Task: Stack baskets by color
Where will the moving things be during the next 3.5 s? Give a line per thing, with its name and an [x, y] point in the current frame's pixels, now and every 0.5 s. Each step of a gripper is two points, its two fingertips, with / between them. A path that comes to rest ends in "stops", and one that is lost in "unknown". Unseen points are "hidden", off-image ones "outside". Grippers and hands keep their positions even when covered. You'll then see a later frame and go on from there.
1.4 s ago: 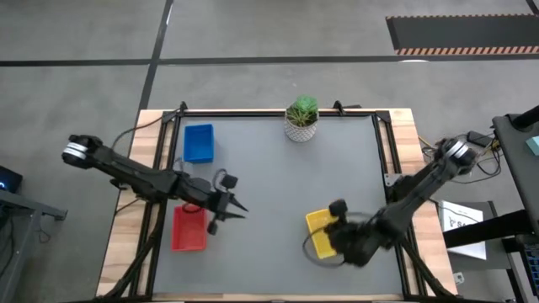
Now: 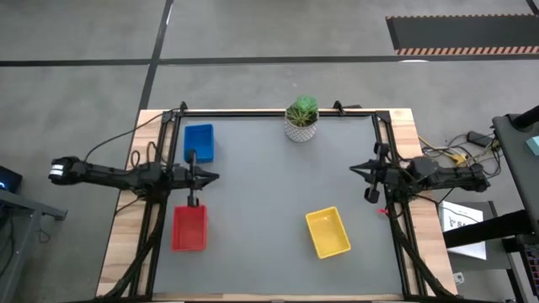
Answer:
robot's left gripper: [220, 177]/[220, 177] [220, 177]/[220, 177] [223, 179]/[223, 179] [226, 182]/[226, 182] [228, 186]/[228, 186] [228, 190]/[228, 190] stops
robot's right gripper: [350, 168]/[350, 168] [348, 178]/[348, 178] stops

